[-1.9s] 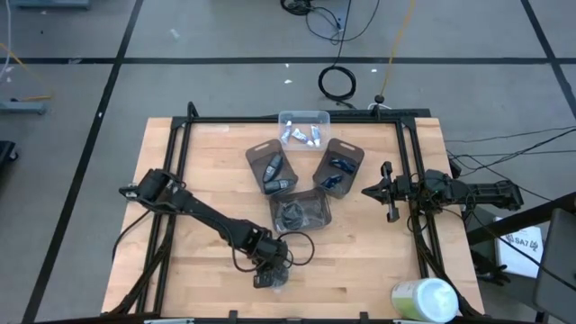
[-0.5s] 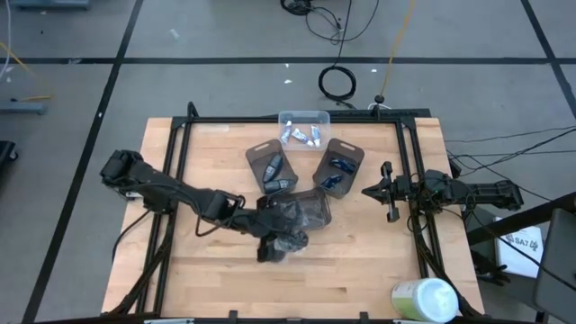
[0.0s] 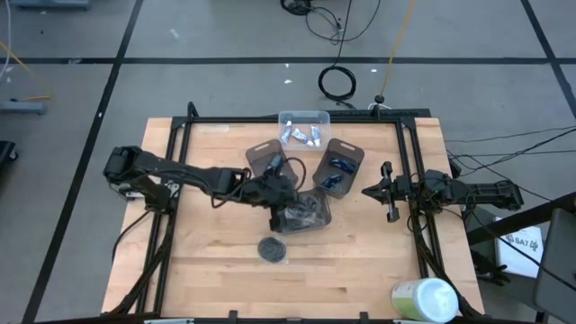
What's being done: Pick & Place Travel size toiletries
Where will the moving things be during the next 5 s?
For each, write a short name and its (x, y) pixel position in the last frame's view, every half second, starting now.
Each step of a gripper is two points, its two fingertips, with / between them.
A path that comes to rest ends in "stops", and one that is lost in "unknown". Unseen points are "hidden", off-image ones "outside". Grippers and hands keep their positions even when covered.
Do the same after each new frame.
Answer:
robot's left gripper: (296, 200)/(296, 200) (298, 196)/(298, 196) (304, 201)/(304, 201) (303, 202)/(303, 202) (303, 201)/(304, 205) (302, 195)/(303, 206) (276, 205)/(278, 216) (269, 233)/(270, 244) (267, 243)/(269, 253) (267, 247)/(268, 257) (265, 257)/(265, 257)

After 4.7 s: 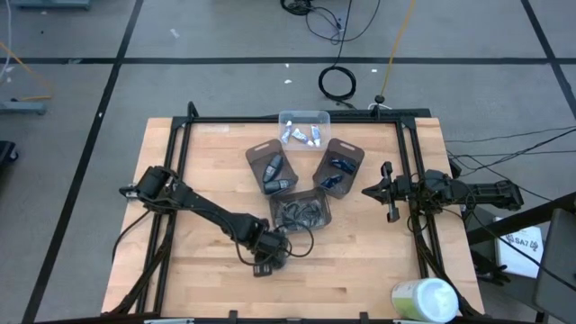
bagged black hair ties: (274, 253) (274, 256) (275, 255) (283, 235) (292, 214) (301, 193) (305, 196) (308, 200) (310, 204) (306, 210) (304, 212)
robot's left gripper: (266, 253)/(267, 257) (265, 256)/(265, 256) (270, 250)/(270, 250) (276, 220)/(276, 220) (289, 205)/(289, 205) (297, 188)/(297, 188) (301, 195)/(301, 195) (299, 201)/(299, 201) (297, 206)/(297, 206) (296, 212)/(296, 212) (296, 212)/(296, 212)

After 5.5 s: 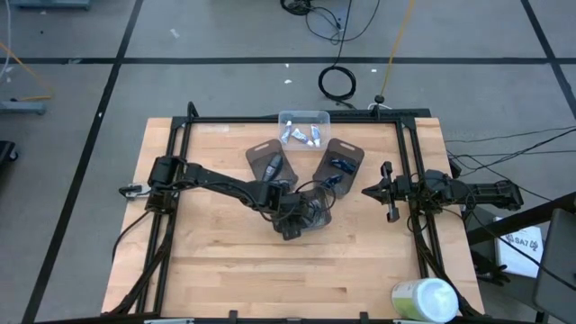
robot's left gripper: (295, 210)/(297, 217) (296, 190)/(299, 204) (273, 163)/(275, 178) (232, 155)/(233, 171) (243, 179)/(243, 193) (237, 177)/(237, 191) (222, 174)/(222, 188) (228, 178)/(228, 192) stops

